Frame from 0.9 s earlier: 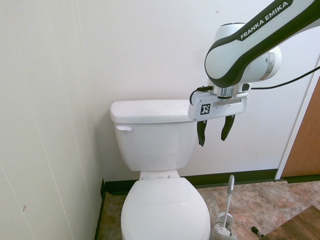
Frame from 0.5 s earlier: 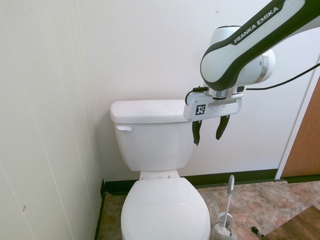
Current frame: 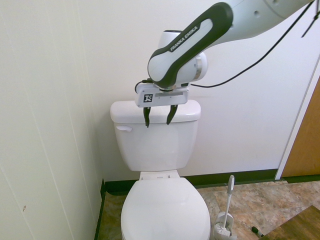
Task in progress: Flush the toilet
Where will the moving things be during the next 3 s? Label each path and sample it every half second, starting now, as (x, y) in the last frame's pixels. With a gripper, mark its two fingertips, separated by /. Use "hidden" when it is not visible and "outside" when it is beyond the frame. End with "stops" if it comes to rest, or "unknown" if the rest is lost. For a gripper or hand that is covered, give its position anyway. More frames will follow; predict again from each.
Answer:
robot gripper: (147, 127)/(167, 125) (125, 125)/(144, 123) (121, 127)/(135, 126) (119, 128)/(128, 128) (121, 129)/(124, 129) (122, 130)/(123, 130) (122, 132)/(122, 132)

